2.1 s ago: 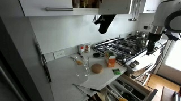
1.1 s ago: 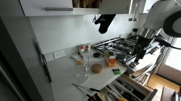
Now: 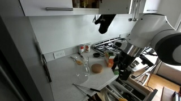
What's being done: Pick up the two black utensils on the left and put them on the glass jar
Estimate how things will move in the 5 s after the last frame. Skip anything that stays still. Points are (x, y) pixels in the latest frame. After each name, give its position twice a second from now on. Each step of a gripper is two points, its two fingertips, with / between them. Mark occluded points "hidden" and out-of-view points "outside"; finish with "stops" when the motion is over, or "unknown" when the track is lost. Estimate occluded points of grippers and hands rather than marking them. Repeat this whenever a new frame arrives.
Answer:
gripper: (113, 69)/(117, 81) (105, 76)/(108, 89) (102, 81)/(104, 94) (101, 79)/(102, 90) (99, 77)/(99, 88) (99, 77)/(99, 87) (97, 80)/(96, 91) (97, 80)/(96, 91) (96, 83)/(95, 94) (94, 86)/(94, 93) (96, 86)/(96, 87)

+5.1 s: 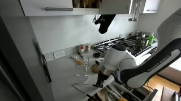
black-handled metal skewer: (89, 85) (93, 85) (98, 85) (102, 84) (98, 71) (94, 58) (89, 51) (85, 54) (84, 57) stops
gripper: (97, 85)/(97, 87) (100, 84)/(100, 85) (107, 85)/(108, 87) (108, 82)/(109, 84) (105, 73)/(106, 75) (102, 56)/(103, 58) (97, 48)/(98, 50) (93, 53)/(93, 54) (91, 55)/(91, 57) (91, 56)/(91, 58) (90, 55)/(91, 59)

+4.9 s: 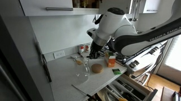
gripper: (90, 56)/(91, 58) (90, 50)/(91, 59) (92, 56)/(93, 67) (96, 66)/(97, 79) (94, 72)/(95, 85) (93, 90)/outside (94, 91)/outside (91, 88)/(88, 100) (89, 90)/(87, 98) (89, 91)/(87, 99) (88, 93)/(88, 95)

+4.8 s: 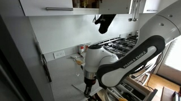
black-handled metal skewer: (85, 94) (84, 93) (87, 90) (90, 84) (92, 78) (93, 72) (89, 66) (84, 60) (81, 57) (81, 58) (81, 59)
gripper: (89, 92)/(87, 97) (88, 93)/(88, 95) (91, 90)/(90, 92) (98, 85)/(98, 87) (100, 75)/(100, 77) (99, 68)/(99, 70) (97, 53)/(96, 55) (91, 54)/(91, 56) (87, 55)/(87, 56) (86, 56)/(86, 58) (86, 57)/(86, 59)

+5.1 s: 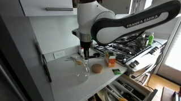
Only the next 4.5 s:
gripper: (86, 57)/(86, 59) (86, 58)/(86, 60) (86, 58)/(86, 59) (85, 58)/(85, 59) (85, 57)/(85, 60) (85, 53)/(84, 61) (84, 52)/(83, 61) (84, 47)/(81, 55) (92, 43)/(84, 49) (100, 43)/(90, 46)

